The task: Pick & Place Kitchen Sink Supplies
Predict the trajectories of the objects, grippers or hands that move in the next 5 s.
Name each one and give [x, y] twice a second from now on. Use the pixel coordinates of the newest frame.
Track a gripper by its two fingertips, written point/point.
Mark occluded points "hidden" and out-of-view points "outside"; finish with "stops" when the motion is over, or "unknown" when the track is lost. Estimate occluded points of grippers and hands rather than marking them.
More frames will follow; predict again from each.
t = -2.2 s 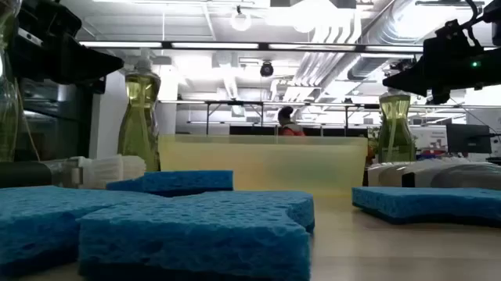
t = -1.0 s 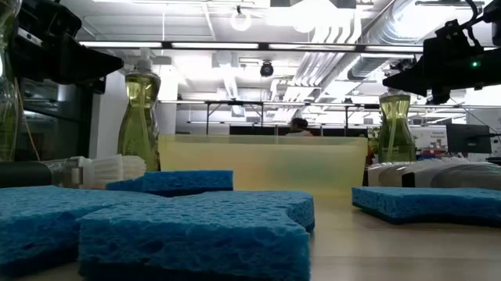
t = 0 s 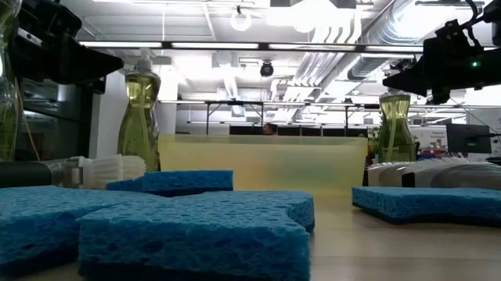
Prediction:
robot's right gripper: [383, 83]/[383, 83] [383, 83]/[383, 83] [383, 83]/[383, 83] [385, 86]/[385, 86] [386, 95]/[386, 95] [388, 103]/[388, 103] [412, 84]/[412, 84] [430, 89]/[440, 92] [408, 121]/[433, 127] [410, 92]/[431, 98] [405, 76]/[420, 83]

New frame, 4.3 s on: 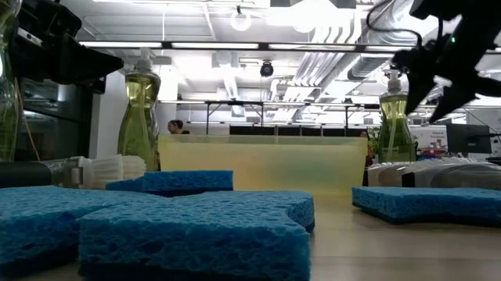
robot's right gripper: [406, 114]/[429, 120] [411, 78]/[425, 84] [402, 78]/[420, 84] [392, 90]/[413, 96] [388, 96]/[409, 99] [387, 101]/[409, 102] [379, 101]/[402, 102] [384, 103]/[413, 102] [384, 107]/[413, 105] [388, 108]/[412, 107] [389, 108]/[410, 106]

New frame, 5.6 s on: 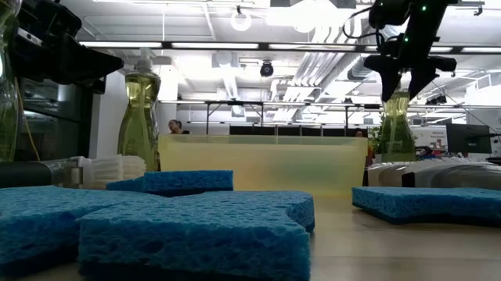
yellow dish soap bottle: [397, 126] [378, 96] [347, 96] [316, 98] [285, 101] [260, 101] [254, 117] [254, 129] [257, 133] stops
robot's right gripper: [386, 100]/[406, 99] [370, 67]/[389, 70] [336, 57]/[350, 61] [308, 72]/[319, 74] [278, 73]/[289, 76] [257, 72]/[268, 75] [248, 91]/[259, 93] [252, 106]/[265, 108] [252, 110]/[267, 111] [250, 99]/[268, 102] [262, 65]/[278, 74]

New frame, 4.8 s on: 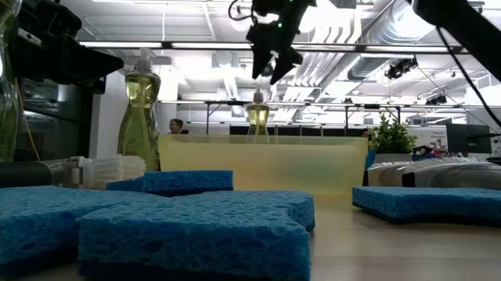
dish brush with black and clear handle: [423, 174] [423, 174] [423, 174] [423, 174] [423, 174] [423, 174] [423, 174] [425, 174] [423, 168] [385, 144] [347, 120]
robot's right gripper: [256, 77]/[273, 83] [291, 57]/[308, 68] [357, 75]/[377, 89] [415, 108]/[433, 122] [435, 149]/[458, 161] [417, 181]/[445, 185] [421, 188]/[445, 191] [427, 188]/[441, 190] [421, 176]/[433, 178] [362, 101]/[371, 105] [321, 102]/[330, 105]

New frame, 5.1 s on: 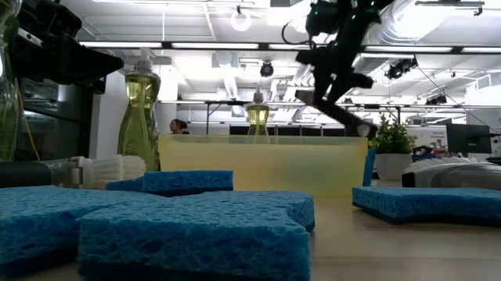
dish brush with black and clear handle: [339, 115] [331, 136] [333, 147] [335, 150] hidden hidden hidden hidden hidden hidden hidden
robot's right gripper: [315, 106]/[323, 108] [307, 132]/[317, 134] [322, 140]/[333, 141] [327, 142]/[337, 143] [326, 149]/[337, 150] [325, 149]/[342, 150] [333, 127]/[349, 127] [369, 96]/[386, 99] [457, 110]/[482, 113] outside outside

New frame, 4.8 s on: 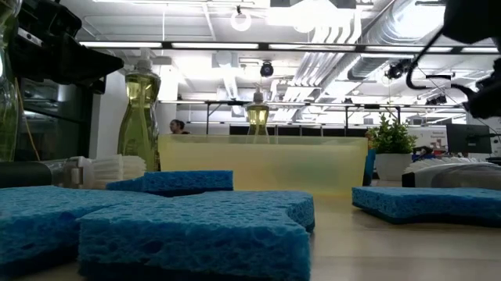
dish brush with white bristles: hidden hidden hidden hidden hidden [386, 93] [330, 109] [322, 121] [327, 124] [331, 130] [335, 136]
robot's right gripper: outside outside outside outside [430, 81]/[443, 86] [346, 74]/[354, 79] [307, 89]/[314, 94] [302, 107]/[309, 110] [301, 114]/[309, 117] [312, 115]/[320, 119] [316, 136]/[324, 139]

